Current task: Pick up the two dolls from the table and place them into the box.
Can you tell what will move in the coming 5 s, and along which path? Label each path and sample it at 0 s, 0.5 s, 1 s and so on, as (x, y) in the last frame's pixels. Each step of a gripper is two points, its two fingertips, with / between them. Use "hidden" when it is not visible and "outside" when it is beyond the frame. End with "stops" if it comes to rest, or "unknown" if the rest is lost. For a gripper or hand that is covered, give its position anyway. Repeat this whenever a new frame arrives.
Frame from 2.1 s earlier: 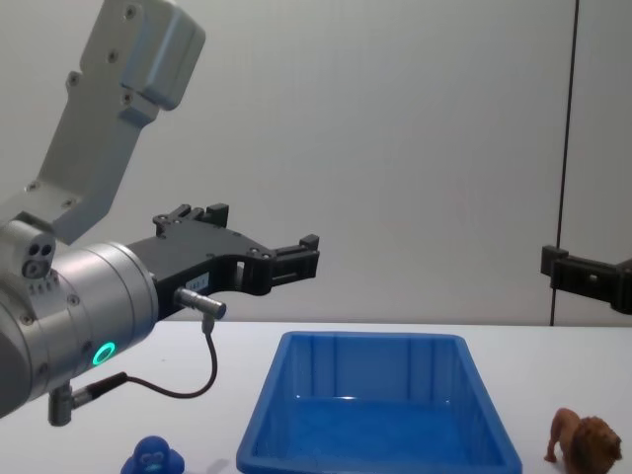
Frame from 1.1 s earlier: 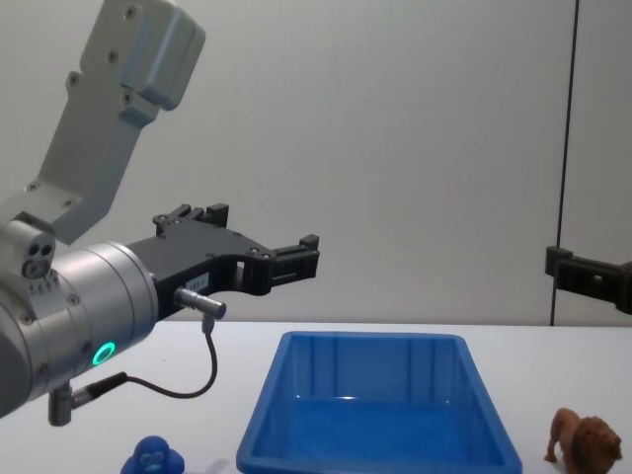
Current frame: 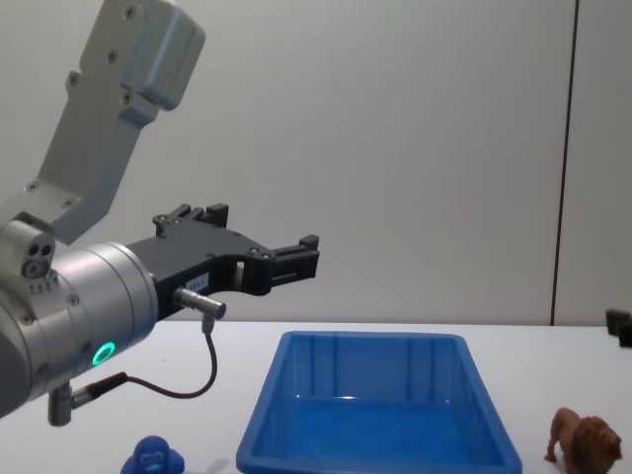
pink toy pig: hidden hidden hidden hidden hidden hidden hidden (584, 273) (476, 304) (392, 433) (364, 442)
robot's right gripper: (609, 325)/outside (624, 385)/outside outside outside outside outside outside (546, 290)/(571, 281) (431, 322)/(453, 310) (364, 366)/(406, 339) (367, 334)/(431, 296)

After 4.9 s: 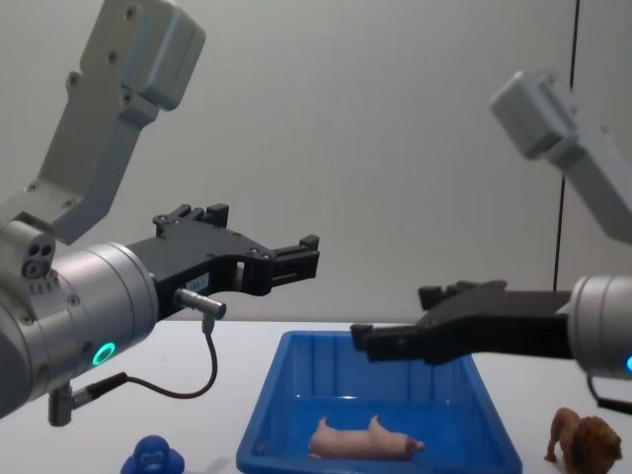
pink toy pig: (364, 442) (364, 442) (364, 442) (364, 442) (364, 442) (364, 442) (364, 442) (364, 442) (364, 442) (353, 441) (339, 441)
brown toy lion: (585, 442) (585, 442) (585, 442) (585, 442) (585, 442) (586, 442) (588, 424) (573, 354) (521, 289) (457, 343) (425, 430)
robot's right gripper: (357, 343)/(420, 305) (425, 322)/(490, 287) (495, 349)/(561, 312) (538, 391)/(602, 351) (551, 438)/(614, 395) (562, 469)/(615, 430) (582, 458)/(608, 439) (570, 387)/(597, 370) (514, 290)/(541, 274) (452, 300)/(478, 282) (427, 346)/(474, 310)

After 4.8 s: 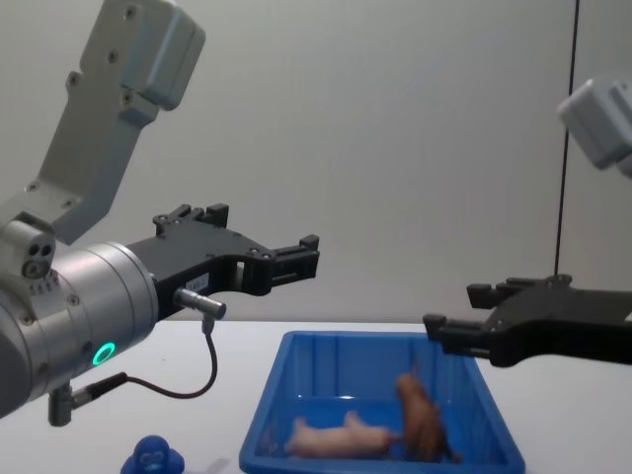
brown toy lion: (424, 422) (427, 443) stops
robot's left gripper: (220, 213)/(304, 242) (220, 213)/(304, 242) (220, 213)/(304, 242) (210, 221)/(294, 255) (162, 272)/(246, 314) (125, 338)/(206, 383) (109, 365)/(186, 403) (114, 393)/(185, 428) (118, 415)/(185, 451) (118, 427)/(183, 463) (139, 435)/(181, 460)
robot's right gripper: (433, 330)/(468, 304) (437, 345)/(497, 302) (482, 337)/(540, 295) (500, 340)/(557, 297) (506, 340)/(562, 297) stops

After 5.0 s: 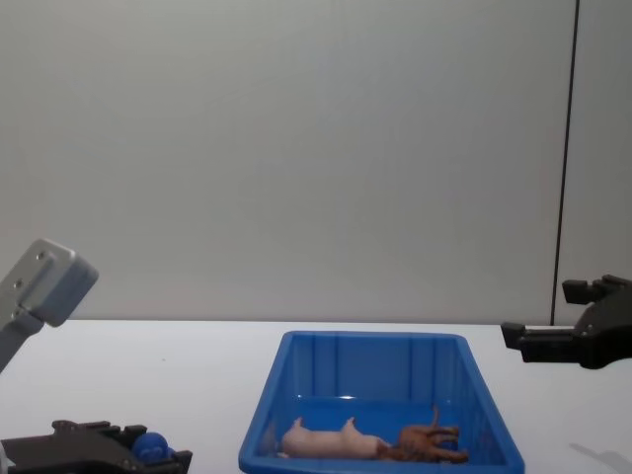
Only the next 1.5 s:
blue toy monkey: (153, 457) (157, 447) (232, 382) (307, 317)
robot's left gripper: (139, 435)/(181, 460) (150, 426)/(182, 444) (192, 347)/(217, 363) (292, 286)/(311, 298)

